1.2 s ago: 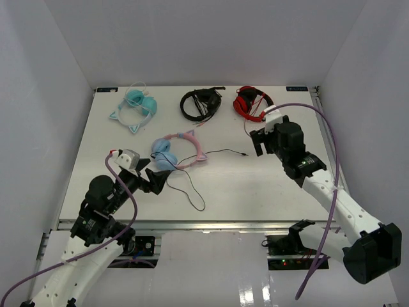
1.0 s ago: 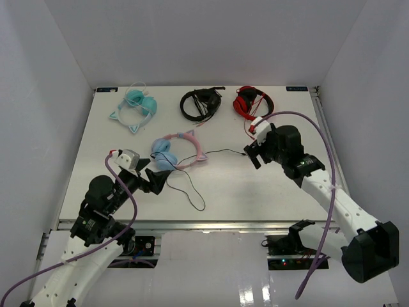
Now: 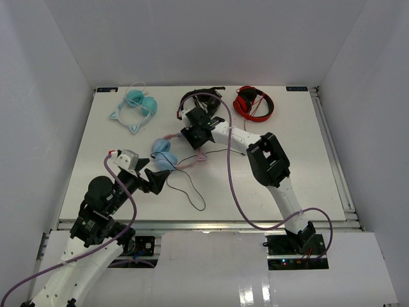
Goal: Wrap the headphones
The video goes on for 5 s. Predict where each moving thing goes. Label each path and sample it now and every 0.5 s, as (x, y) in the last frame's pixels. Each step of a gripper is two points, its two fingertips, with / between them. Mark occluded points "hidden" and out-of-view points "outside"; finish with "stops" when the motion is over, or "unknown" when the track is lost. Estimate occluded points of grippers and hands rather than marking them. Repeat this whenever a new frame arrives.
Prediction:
pink and blue cat-ear headphones: (178, 152) (190, 141) (239, 114) (258, 111) (257, 123) (254, 153) (245, 174) (236, 157) (236, 124) (243, 109) (241, 119)
robot's left gripper: (150, 159)/(169, 169) (154, 161)/(172, 172) (185, 171)/(197, 185) (205, 183)/(212, 202) (214, 178)/(218, 190) (203, 174)/(203, 174) (208, 150)/(208, 150) (213, 139)/(213, 139) (237, 154)/(237, 154) (236, 154)/(249, 159) (203, 182)/(213, 199)
robot's right gripper: (193, 146)/(199, 141) (195, 143)/(196, 142) (281, 87)/(282, 87) (293, 100)/(295, 100) (280, 112)/(281, 111) (274, 126)/(275, 125) (244, 168)/(244, 167) (253, 141)/(254, 140) (253, 119)/(254, 119) (266, 108)/(268, 108) (259, 108)/(260, 107)

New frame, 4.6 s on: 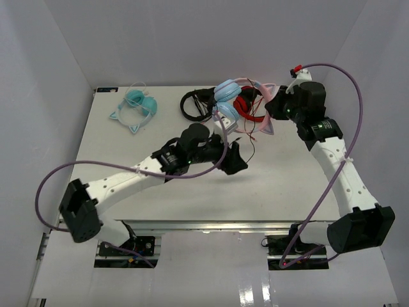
pink and blue cat-ear headphones: (243, 107) (240, 123) (241, 135) (241, 140) (243, 146) (248, 165) (243, 165) (230, 148) (225, 149) (221, 149) (219, 150)
robot's left gripper: (235, 155)/(247, 165) (199, 186)/(210, 203) (216, 174)/(229, 168) (234, 194)/(245, 181) (238, 184)/(238, 184) (215, 131)/(215, 131) (247, 133)/(247, 133) (229, 144)/(229, 144) (229, 158)/(234, 160) (231, 175)/(238, 179) (187, 170)/(207, 179)
robot's right gripper: (267, 105)/(268, 105) (257, 110)/(258, 109) (259, 119)/(259, 119) (258, 125)/(259, 124) (259, 128)/(260, 127) (267, 147)/(267, 146) (263, 146)/(264, 145) (246, 139)/(247, 138) (241, 144)/(242, 144) (242, 144)/(243, 144) (235, 146)/(237, 146)

